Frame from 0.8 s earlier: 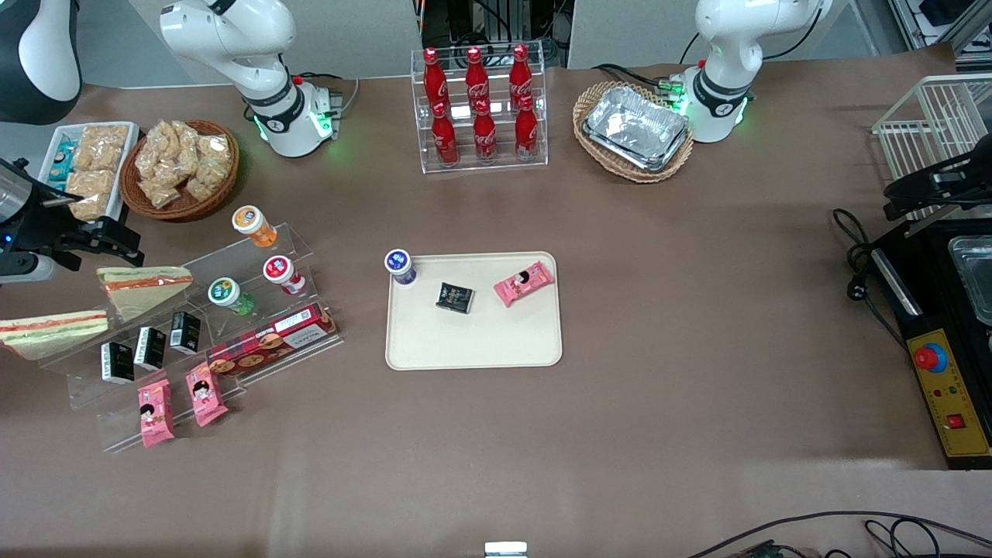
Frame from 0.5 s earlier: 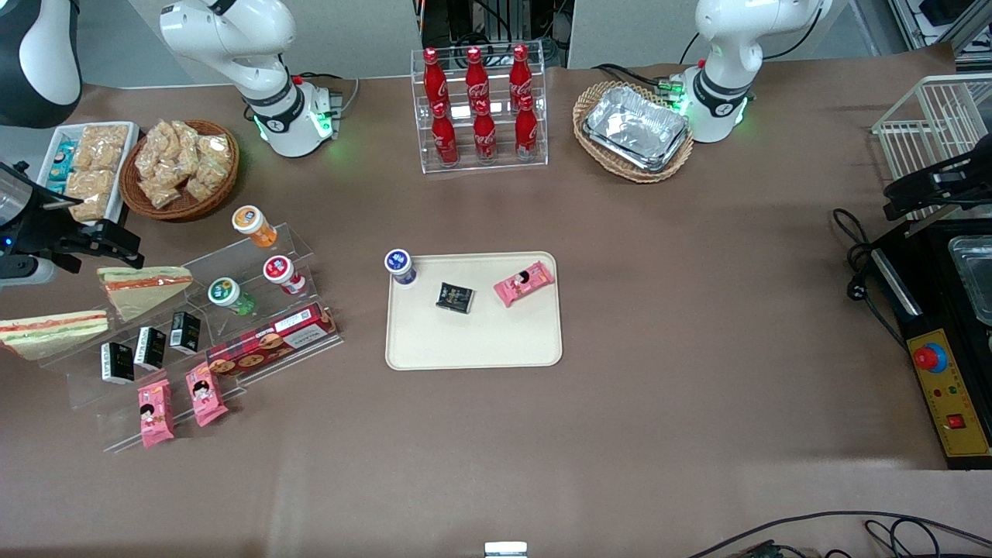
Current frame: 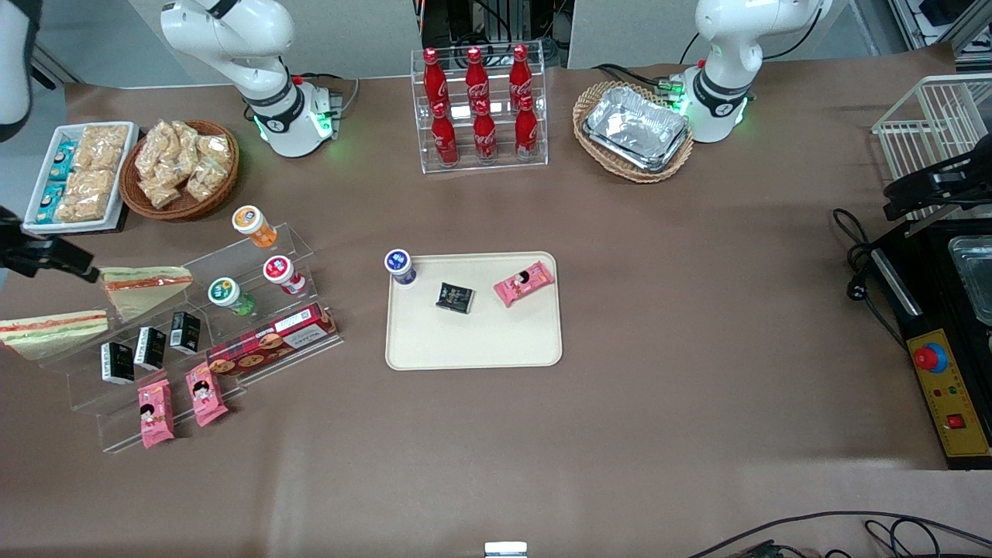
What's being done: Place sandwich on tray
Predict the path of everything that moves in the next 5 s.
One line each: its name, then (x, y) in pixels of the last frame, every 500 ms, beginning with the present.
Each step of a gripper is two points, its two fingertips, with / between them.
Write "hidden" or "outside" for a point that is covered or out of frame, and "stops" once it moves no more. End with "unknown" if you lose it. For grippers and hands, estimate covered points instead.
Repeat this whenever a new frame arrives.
triangular sandwich: (50, 332) (50, 332) (50, 332) (50, 332) (50, 332) (50, 332) (50, 332) (48, 333) (114, 333) (179, 332) (264, 324)
robot gripper: (96, 277)/(90, 259) (34, 288)/(22, 273) (17, 309)/(1, 291) (12, 328)/(5, 288) (15, 343)/(16, 296) (25, 352)/(32, 305) (40, 348)/(43, 312) (40, 344)/(28, 318) (103, 344)/(91, 316) (166, 344)/(155, 314) (248, 337)/(238, 307)

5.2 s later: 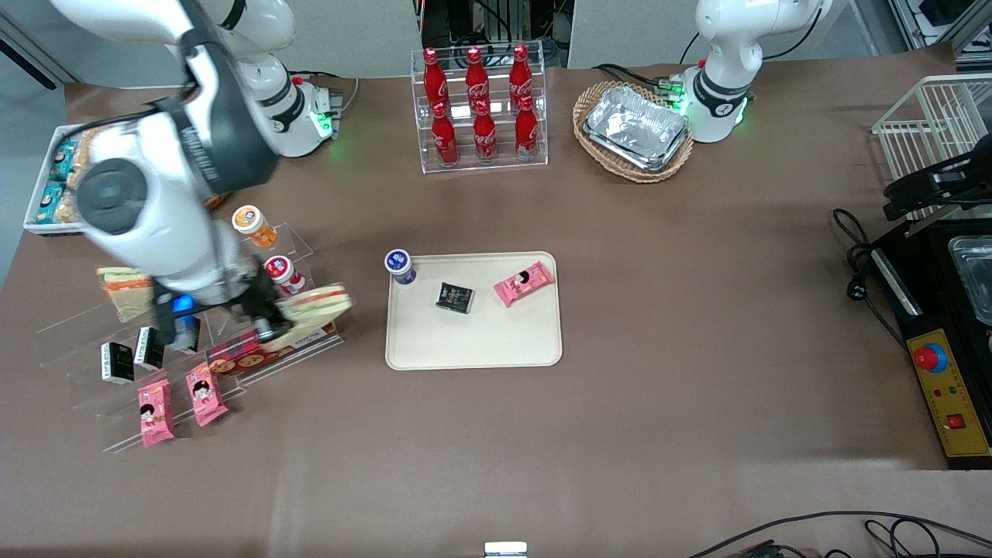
triangular sandwich: (305, 315) (413, 306) (462, 318) (463, 329) (464, 340) (465, 349) stops
robot gripper: (288, 329)/(279, 301) (390, 326)/(397, 292) (450, 337)/(448, 306) (451, 346)/(450, 315) (452, 355)/(452, 324) (453, 364)/(454, 330) (447, 380)/(451, 323) (444, 382)/(449, 322) (418, 360)/(420, 305) (340, 367)/(324, 314) (231, 364)/(206, 322)

